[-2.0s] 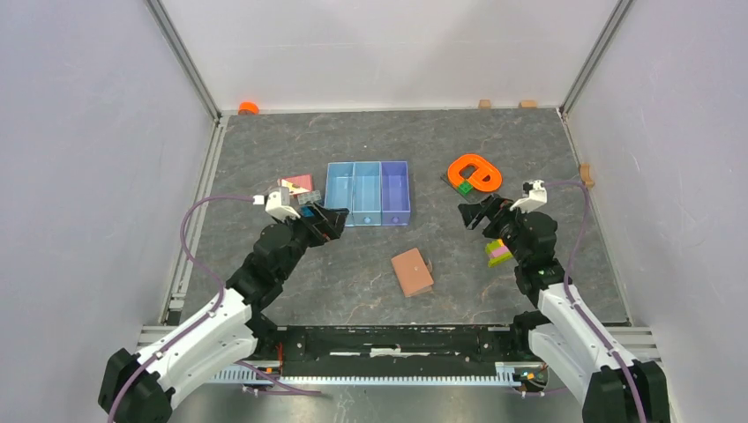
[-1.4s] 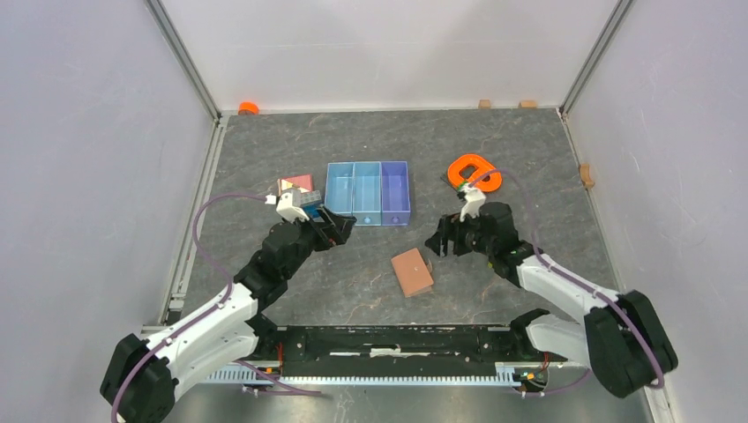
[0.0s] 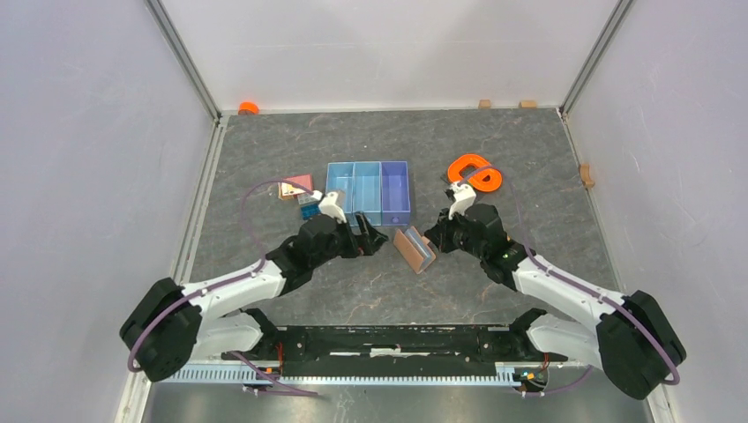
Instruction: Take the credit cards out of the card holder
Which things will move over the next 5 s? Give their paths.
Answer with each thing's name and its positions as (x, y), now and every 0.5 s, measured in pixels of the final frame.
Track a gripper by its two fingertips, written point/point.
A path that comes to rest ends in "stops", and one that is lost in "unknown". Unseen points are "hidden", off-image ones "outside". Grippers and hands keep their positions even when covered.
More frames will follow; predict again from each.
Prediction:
brown card holder: (415, 250) (417, 251) (412, 253) (403, 256) (397, 260) (399, 264) stops
robot's left gripper: (363, 239)/(386, 237) (387, 249)/(412, 252) (388, 249)/(402, 249) (386, 247)/(386, 247) (378, 253)/(378, 253) (381, 256)/(381, 256) (382, 257)/(382, 257) (384, 257)/(398, 259) (385, 258)/(405, 262) stops
robot's right gripper: (427, 231)/(427, 231) (428, 236)/(428, 236) (426, 236)/(427, 236) (424, 239)/(437, 234) (421, 251)/(447, 244) (414, 254)/(435, 244) (413, 265)/(426, 259) (412, 261)/(414, 260) stops

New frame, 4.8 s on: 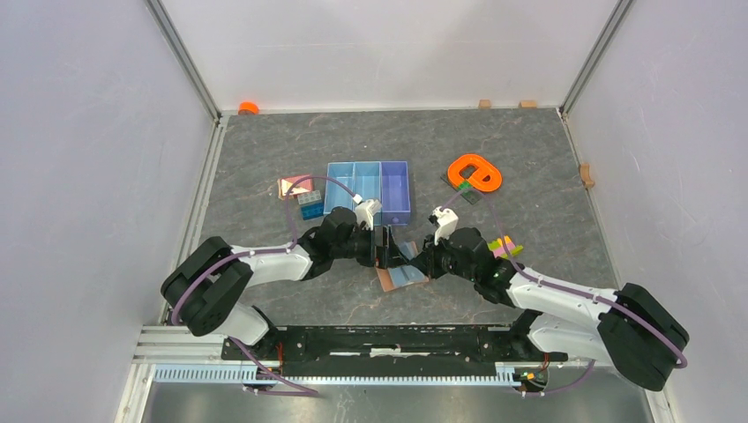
robot's left gripper: (389, 258)/(408, 262) (395, 256)/(397, 257) (389, 259)/(389, 259) (384, 258)/(384, 258) (383, 260)/(383, 260) (387, 260)/(387, 260) (384, 256)/(403, 259) (394, 257)/(398, 257) (390, 259)/(395, 260) (366, 244)/(383, 247) (369, 242)/(388, 250)

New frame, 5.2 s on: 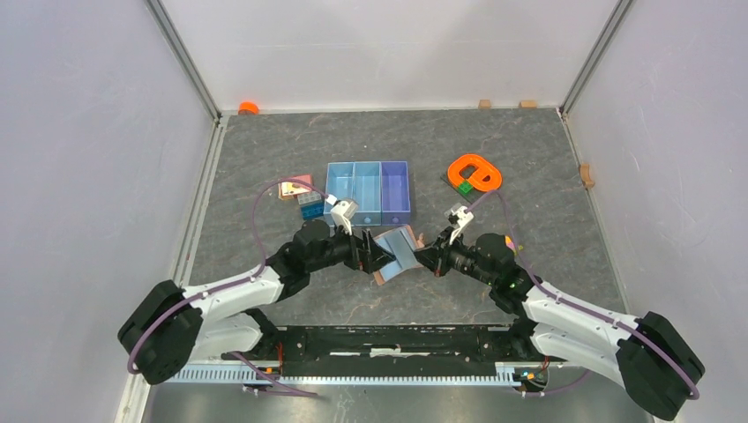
brown card holder: (395, 255) (387, 264) (387, 264) (397, 250) (405, 243) (402, 249) (398, 251) (395, 252) (397, 253) (399, 252) (401, 248)
dark grey credit card: (403, 249) (397, 258) (399, 258) (409, 243) (416, 239) (412, 244) (409, 246) (406, 248) (406, 250) (408, 250) (411, 247)
robot's left gripper: (375, 248)/(394, 256) (381, 249)/(398, 257) (384, 247)/(401, 253) (378, 246)/(398, 250) (351, 237)/(375, 239) (375, 244)/(394, 250) (378, 244)/(395, 251) (392, 251)/(392, 251) (393, 255)/(393, 255) (375, 245)/(384, 246) (366, 239)/(376, 242)
robot's right gripper: (411, 252)/(411, 252) (402, 265)/(402, 265) (406, 259)/(406, 259) (418, 250)/(418, 250) (427, 244)/(427, 244) (420, 251)/(420, 251) (417, 253)/(417, 253) (414, 252)/(415, 251) (408, 258)/(413, 253) (413, 253)/(413, 253) (415, 251)/(415, 251)

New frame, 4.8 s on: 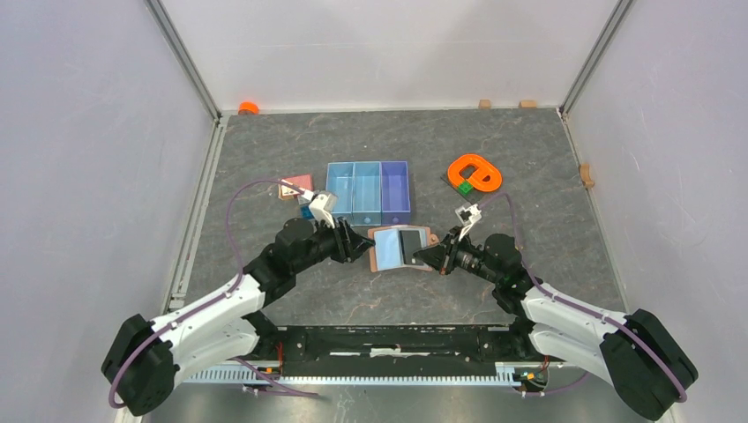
robot's left gripper: (364, 238)/(373, 241) (381, 245)/(384, 247) (373, 234)/(375, 235) (391, 229)/(394, 230) (381, 230)/(387, 232) (380, 231)/(391, 235) (408, 245)/(411, 246) stops

